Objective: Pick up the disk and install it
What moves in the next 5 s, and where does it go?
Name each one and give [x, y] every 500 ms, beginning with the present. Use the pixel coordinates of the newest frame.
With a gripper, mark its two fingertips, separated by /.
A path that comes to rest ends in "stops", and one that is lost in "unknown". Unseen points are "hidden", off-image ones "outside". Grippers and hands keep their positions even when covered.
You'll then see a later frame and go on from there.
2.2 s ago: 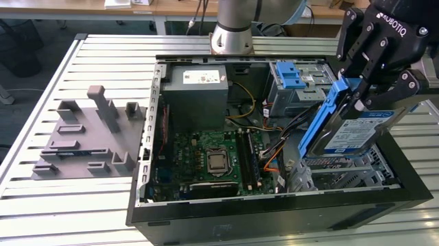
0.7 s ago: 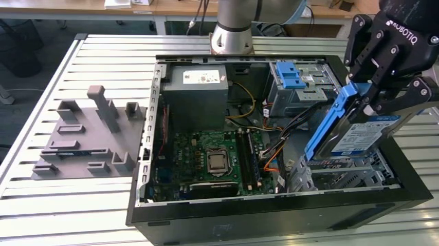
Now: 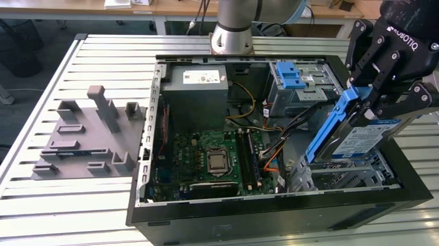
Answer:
hard disk in blue caddy: [361, 128] [361, 130] [361, 132] [361, 134] [360, 135] [360, 136] [359, 137] [358, 138] [357, 140] stops
gripper: [347, 106]/[356, 122] [347, 108]/[356, 124] [347, 110]/[356, 126] [347, 112]/[356, 128] [346, 113]/[355, 129] [346, 115]/[355, 130] [345, 116]/[354, 132] [344, 117]/[353, 133] [343, 119]/[352, 135] stops

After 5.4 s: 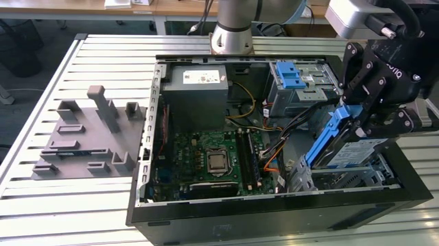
hard disk in blue caddy: [355, 143] [353, 144] [352, 145] [351, 146] [350, 148] [349, 149] [348, 151] [347, 151] [342, 158] [331, 172] [324, 181]
gripper: [341, 123]/[349, 138] [340, 124]/[348, 139] [339, 125]/[347, 141] [338, 126]/[346, 142] [338, 128]/[345, 143] [336, 130]/[344, 145] [335, 132]/[342, 147] [334, 133]/[341, 148] stops

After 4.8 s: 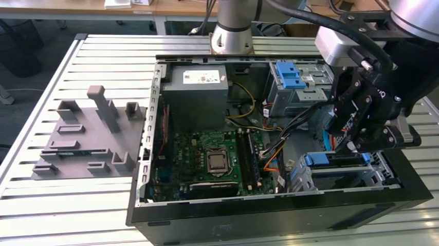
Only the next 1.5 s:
gripper: [333, 131]/[342, 150] [333, 132]/[342, 151] [334, 138]/[338, 146] [336, 142]/[336, 143]

